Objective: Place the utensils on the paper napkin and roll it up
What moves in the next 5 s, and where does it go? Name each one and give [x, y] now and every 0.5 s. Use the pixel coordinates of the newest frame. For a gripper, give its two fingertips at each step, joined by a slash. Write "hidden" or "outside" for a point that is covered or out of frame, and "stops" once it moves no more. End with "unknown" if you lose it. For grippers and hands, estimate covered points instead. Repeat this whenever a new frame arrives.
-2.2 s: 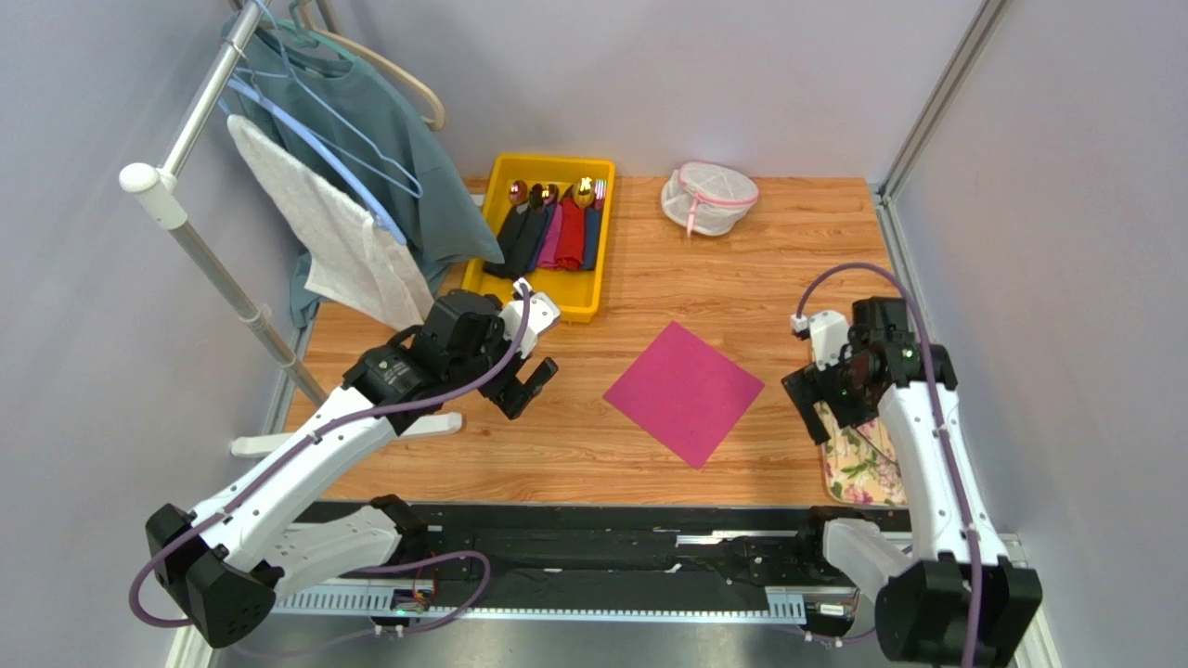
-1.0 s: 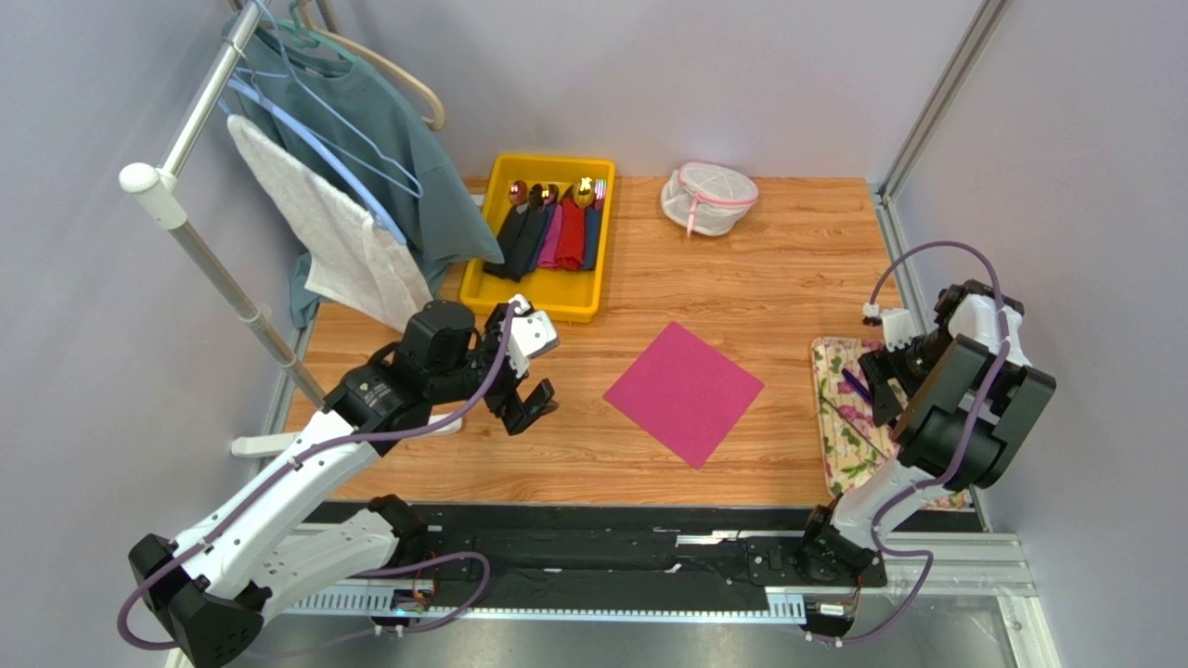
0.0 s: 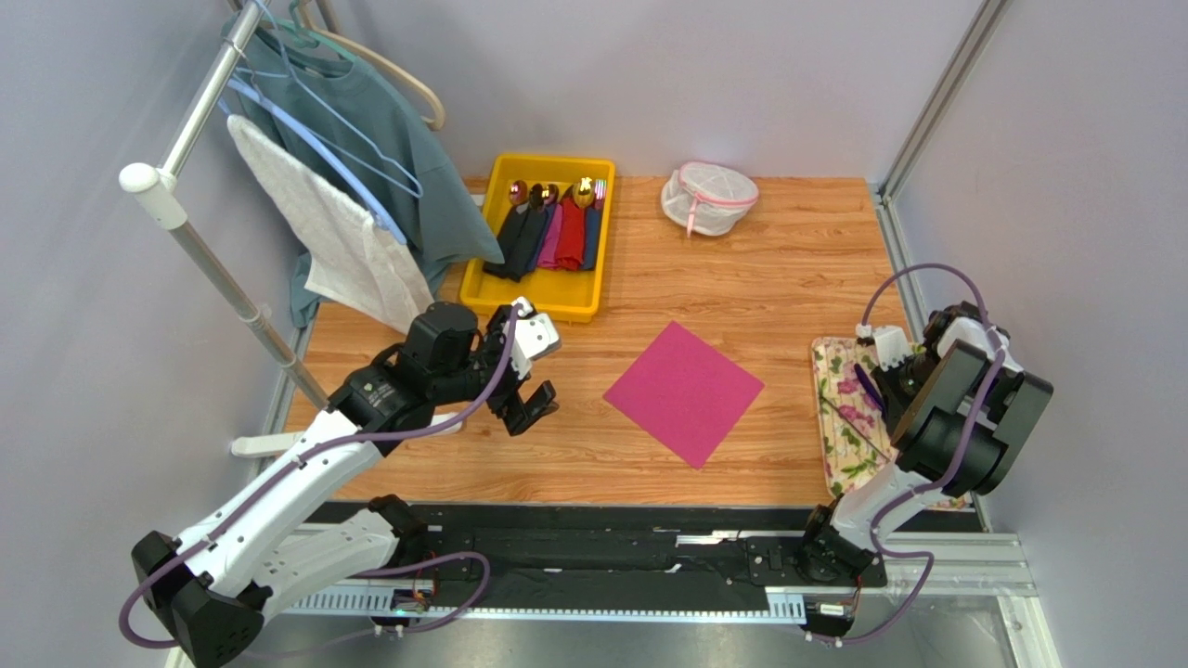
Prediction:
dark blue knife: [884, 405] [873, 386] [834, 361] [730, 385] [666, 411] [667, 405] [664, 373] [646, 297] [633, 243] [644, 273] [650, 286]
robot's left gripper: [532, 357]/[557, 406] [536, 347]/[561, 396] [563, 327]/[573, 388] [601, 340]/[594, 390] [633, 381]/[615, 415] [633, 388]/[633, 388] [622, 373]/[622, 373] [642, 313]/[642, 313] [648, 289]/[648, 289] [664, 309]/[664, 309] [670, 323]/[670, 323]
robot's right gripper: [895, 431]/[896, 431] [892, 418]/[894, 417] [839, 374]/[840, 373] [702, 403]/[702, 401] [670, 418]/[670, 416] [661, 424]/[662, 422] [714, 300]/[750, 288] [746, 255]/[790, 252] [683, 272]/[726, 286] [650, 280]/[680, 285] [644, 284]/[665, 287]

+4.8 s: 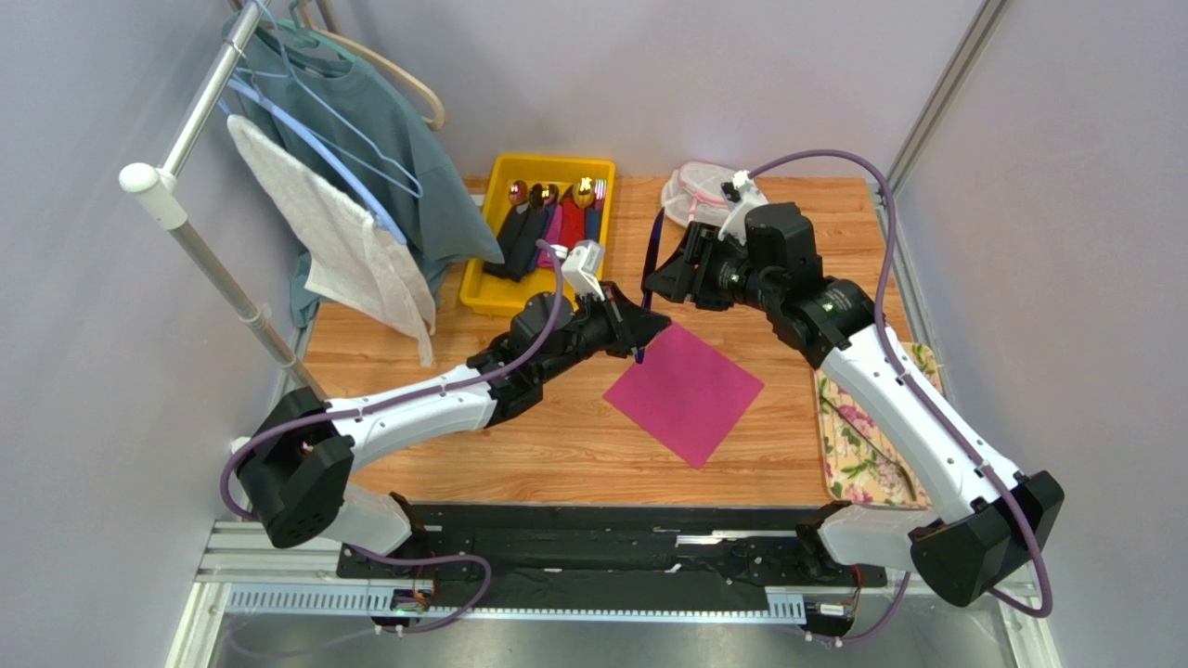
dark blue knife: [650, 284] [651, 288] [650, 291] [690, 301] [692, 334] [680, 373] [670, 370] [673, 334] [681, 338] stops
magenta paper napkin: [683, 393] [683, 393] [683, 393] [683, 393] [683, 393] [683, 393] [683, 389] [685, 360] stops
robot's left gripper: [668, 319]/[668, 319] [669, 324]/[669, 324] [668, 325]/[669, 325] [633, 324]/[649, 327] [608, 337]/[628, 340] [577, 341]/[601, 342] [569, 333]/[594, 337] [564, 324]/[589, 330] stops
robot's right gripper: [647, 282]/[671, 286] [641, 287]/[657, 289] [644, 288]/[651, 290] [687, 284]/[694, 286] [685, 370]/[692, 370] [671, 374]/[678, 374] [665, 362]/[672, 362] [666, 322]/[673, 323] [677, 330]/[684, 330] stops

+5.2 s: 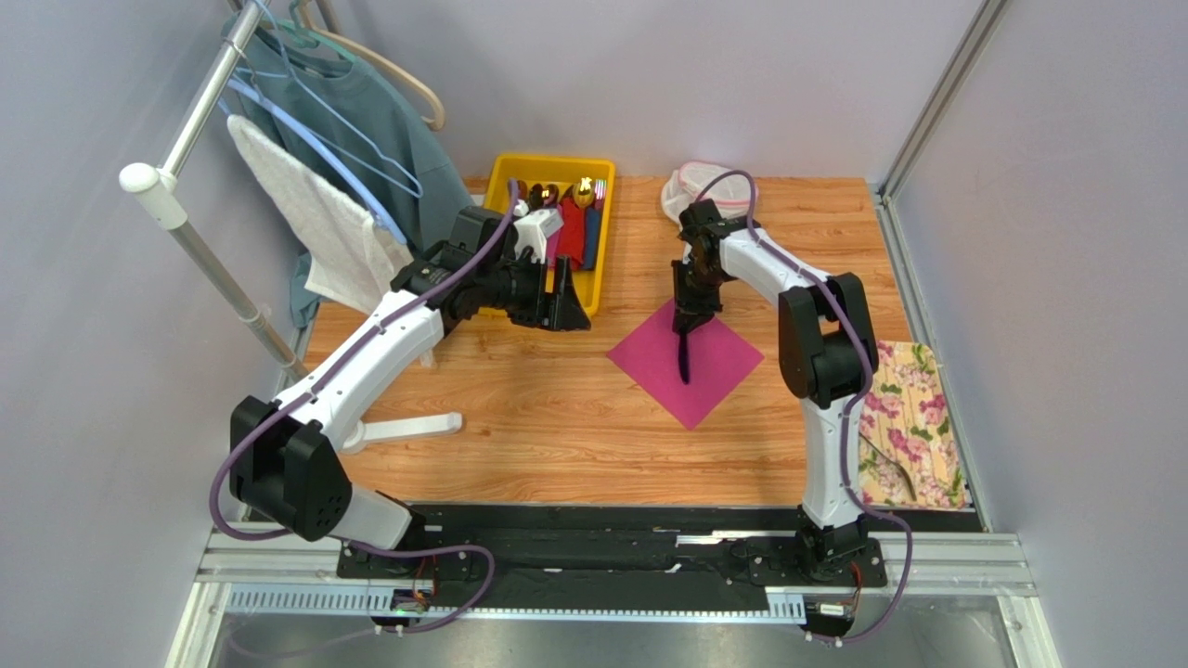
dark metal fork: [861, 434] [861, 434] [861, 434] [861, 434] [861, 434] [861, 434] [861, 434] [861, 434] [869, 427] [816, 363] [730, 349]
robot's left gripper: [562, 320]/[589, 324] [562, 321]/[589, 325] [561, 321]/[588, 325] [559, 321]/[588, 324] [561, 294]/[595, 309] [575, 277]/[602, 302] [595, 295]/[606, 321] [598, 299]/[607, 324] [598, 300]/[606, 323] [606, 277]/[610, 308] [639, 310]/[636, 335]
robot's right gripper: [678, 329]/[685, 329] [678, 328]/[685, 329] [677, 330]/[684, 331] [671, 323]/[689, 325] [701, 269]/[737, 271] [824, 364]/[863, 362] [857, 457]/[885, 443] [890, 473]/[909, 464] [906, 470]/[907, 470] [884, 374]/[884, 374] [763, 358]/[763, 358]

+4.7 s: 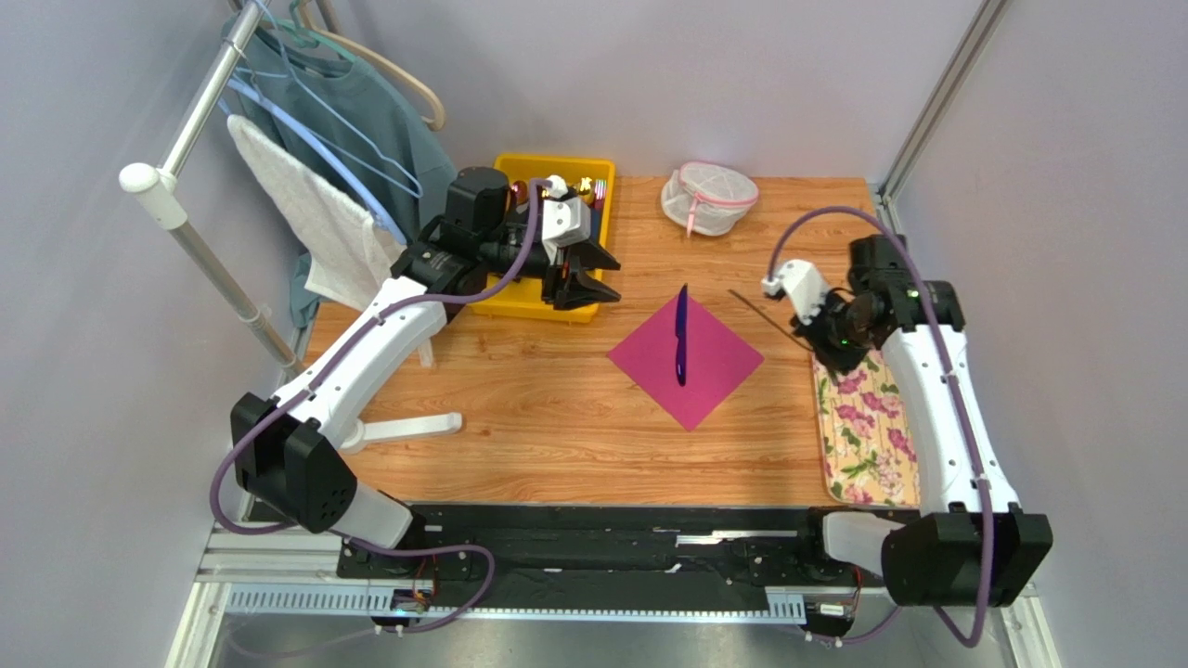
dark metal fork: [787, 332] [701, 358] [676, 353] hidden hidden [645, 163] [638, 122] [638, 119] [642, 129] [650, 143] [661, 173]
robot's left gripper: [620, 269]/[621, 298] [637, 321]/[634, 343] [643, 339]/[646, 358] [648, 352]/[651, 362] [651, 330]/[651, 330] [637, 208]/[637, 208] [635, 181]/[635, 181] [634, 181]/[634, 181] [642, 190]/[642, 190] [649, 200]/[649, 200] [652, 207]/[649, 208]
robot's right gripper: [823, 360]/[823, 360] [755, 352]/[755, 352] [729, 322]/[729, 322] [720, 312]/[720, 312] [715, 309]/[720, 251] [719, 192]/[773, 162] [668, 130]/[684, 139] [656, 111]/[660, 117] [649, 112]/[653, 116] [651, 113]/[653, 115] [661, 130]/[661, 130]

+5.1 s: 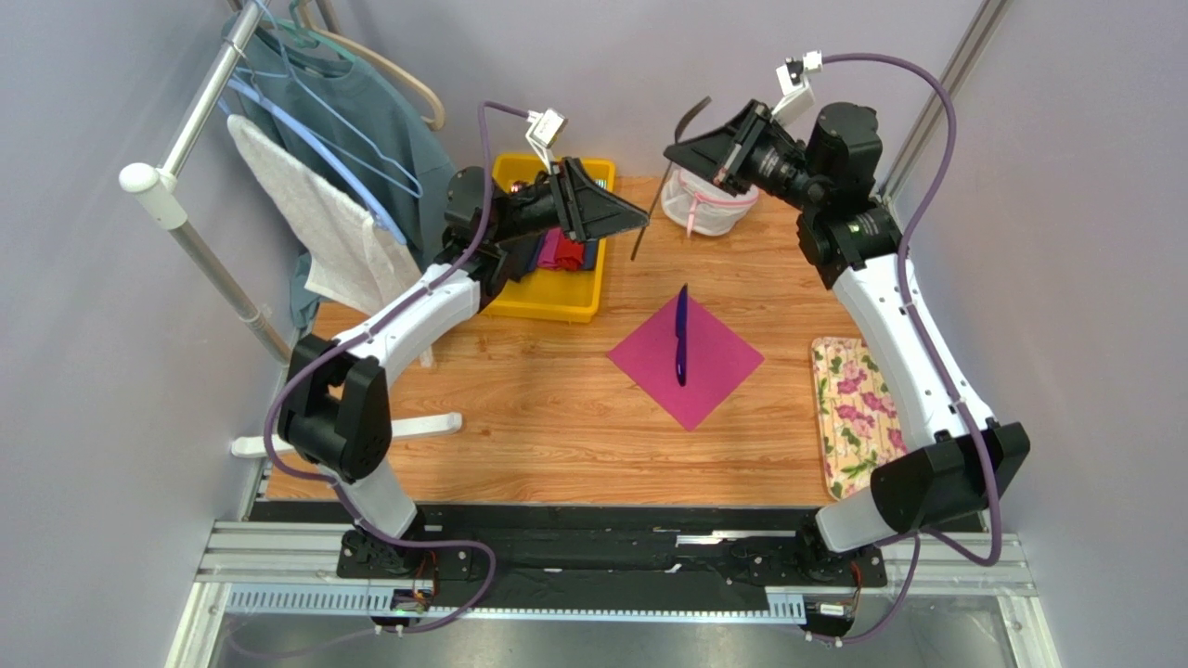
dark metal fork: [663, 178] [692, 307] [685, 328] [698, 330] [694, 334] stops
robot's left gripper: [648, 214]/[648, 218] [585, 250]/[613, 279] [553, 271]/[590, 296] [555, 271]/[592, 296] [557, 272]/[594, 297] [557, 273]/[594, 298] [557, 278]/[593, 302] [588, 296]/[606, 339] [670, 403]/[666, 425] [699, 419]/[694, 435] [690, 427]/[687, 437]
robot's right gripper: [669, 150]/[669, 150] [692, 284]/[692, 284] [680, 308]/[680, 308] [694, 313]/[694, 313] [693, 317]/[693, 317] [691, 318]/[692, 318] [691, 318]/[695, 319] [700, 301]/[705, 303] [721, 349]/[724, 350] [736, 354]/[738, 355] [736, 355]/[738, 356]

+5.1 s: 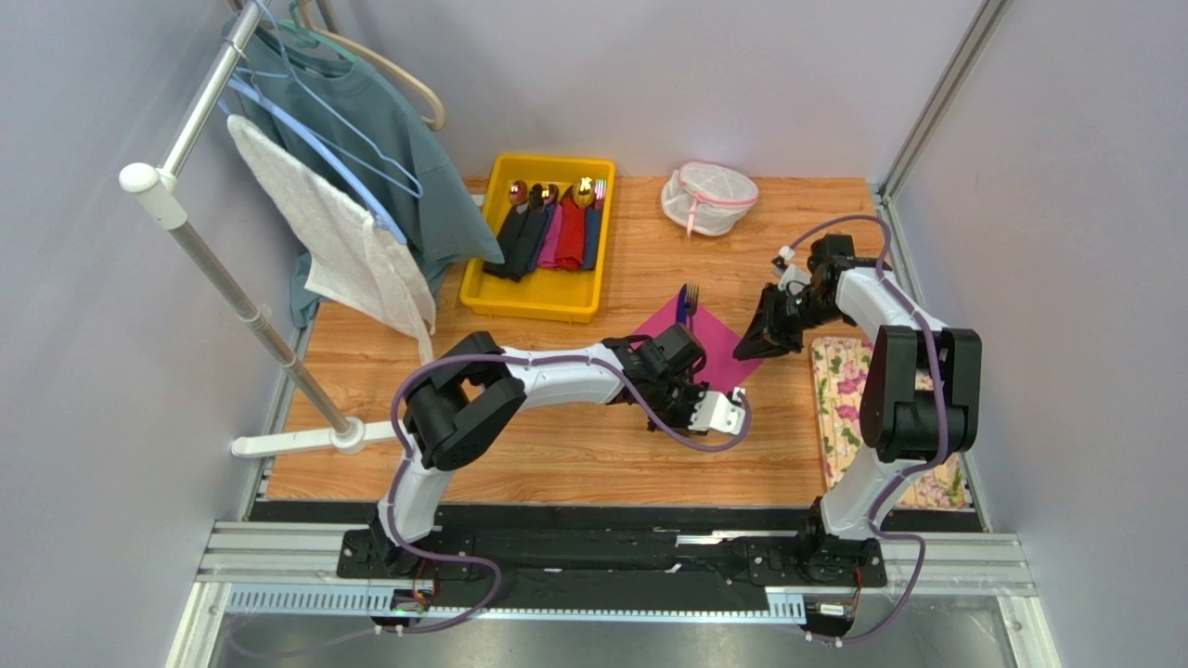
robot's left gripper: [690, 429]/[688, 436] [691, 433]/[691, 433] [674, 445]/[674, 445] [679, 421]/[676, 434] [681, 429]/[677, 445] [680, 436]/[680, 438] [682, 432]/[682, 432] [685, 401]/[685, 401] [680, 397]/[680, 397] [678, 387]/[680, 398] [668, 391]/[670, 401]
robot's right gripper: [736, 355]/[738, 356] [734, 354]/[736, 355] [732, 356]/[734, 357] [732, 357]/[734, 358] [731, 358]/[733, 359] [731, 359]/[733, 360] [733, 359]/[734, 360] [728, 370]/[729, 370] [714, 396]/[715, 396] [707, 402]/[708, 402] [706, 409]/[707, 410]

